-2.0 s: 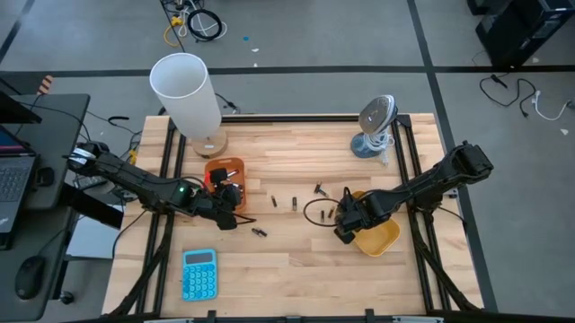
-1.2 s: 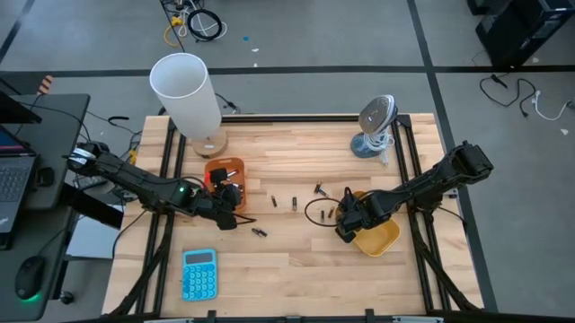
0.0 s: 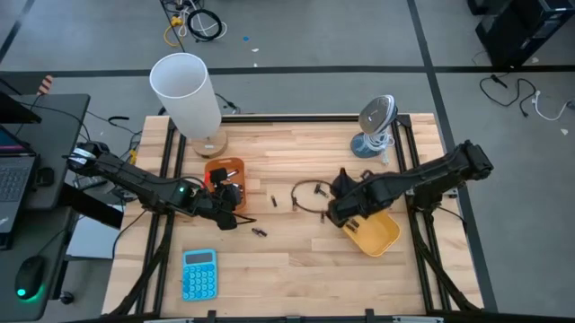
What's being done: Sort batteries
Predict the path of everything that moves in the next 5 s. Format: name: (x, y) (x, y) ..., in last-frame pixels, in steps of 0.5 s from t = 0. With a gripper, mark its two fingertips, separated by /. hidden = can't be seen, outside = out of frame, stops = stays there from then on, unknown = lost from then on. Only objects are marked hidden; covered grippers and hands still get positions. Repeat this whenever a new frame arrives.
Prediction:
robot's right gripper: (342, 199)/(346, 195) (321, 172)/(325, 168) (308, 174)/(314, 170) (312, 184)/(321, 178) (313, 188)/(322, 183) (312, 189)/(321, 185) (314, 189)/(318, 188) (314, 188)/(315, 187) (310, 181)/(312, 180) (332, 199)/(333, 198) (347, 221)/(348, 220)

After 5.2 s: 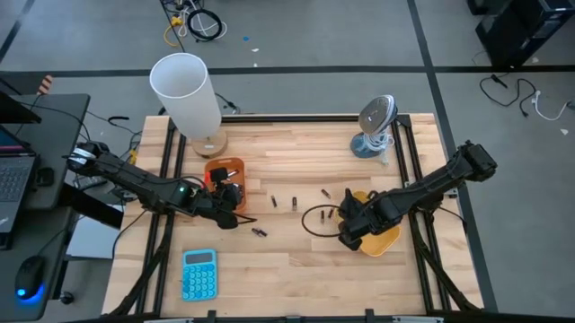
robot's right gripper: (354, 223)/(355, 222) (357, 226)/(358, 225) (356, 227)/(359, 223) (354, 224)/(356, 220) (327, 214)/(327, 210) (317, 212)/(316, 203) (318, 222)/(318, 207) (321, 223)/(321, 206) (323, 223)/(319, 206) (324, 228)/(318, 211) (327, 226)/(319, 211)

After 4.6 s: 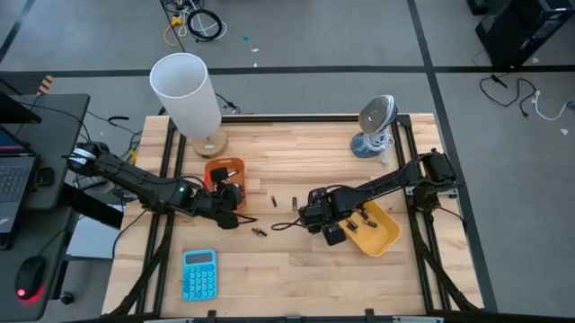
black and copper battery: (371, 223) (371, 223) (371, 223) (369, 227) (366, 233) stops
robot's right gripper: (324, 228)/(318, 211) (327, 226)/(319, 212) (324, 222)/(319, 210) (320, 218)/(317, 210) (316, 217)/(314, 211) (311, 213)/(311, 212) (310, 211)/(310, 211) (308, 213)/(308, 212) (314, 217)/(312, 209) stops

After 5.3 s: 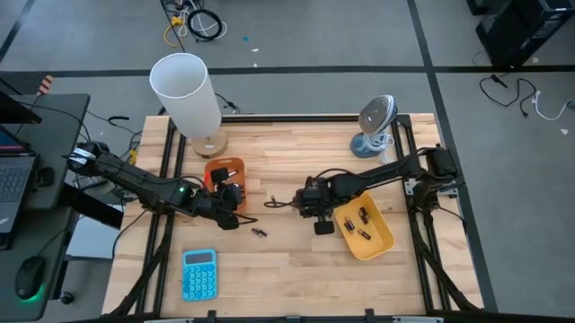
robot's right gripper: (313, 211)/(313, 211) (330, 208)/(330, 208) (358, 214)/(358, 214) (351, 215)/(351, 215) (353, 216)/(353, 214) (353, 213)/(352, 208) (338, 210)/(338, 204) (297, 194)/(298, 188) (305, 169)/(309, 165) (310, 175)/(313, 171) (318, 188)/(322, 184)

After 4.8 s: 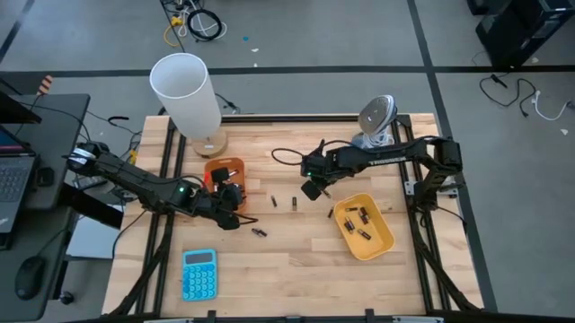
robot's right gripper: (317, 182)/(321, 178) (321, 192)/(325, 188) (322, 195)/(325, 191) (323, 193)/(323, 192) (319, 196)/(320, 194) (316, 197)/(320, 192) (318, 198)/(321, 193) (319, 195)/(320, 195) (317, 191)/(317, 190) (318, 190)/(319, 189) (352, 213)/(353, 213)

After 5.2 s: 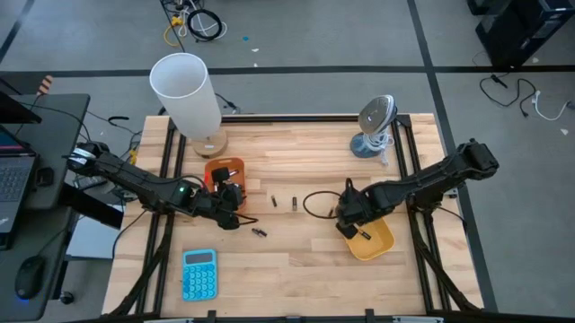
slim black and copper battery: hidden hidden hidden (352, 222) (352, 222) (352, 222) (356, 223) (360, 223) stops
robot's right gripper: (355, 218)/(356, 218) (354, 218)/(355, 217) (353, 220)/(356, 217) (336, 206)/(338, 203) (315, 197)/(315, 196) (317, 206)/(317, 206) (336, 206)/(336, 206) (331, 211)/(331, 210) (327, 216)/(325, 211) (328, 215)/(326, 208) (334, 216)/(331, 210)

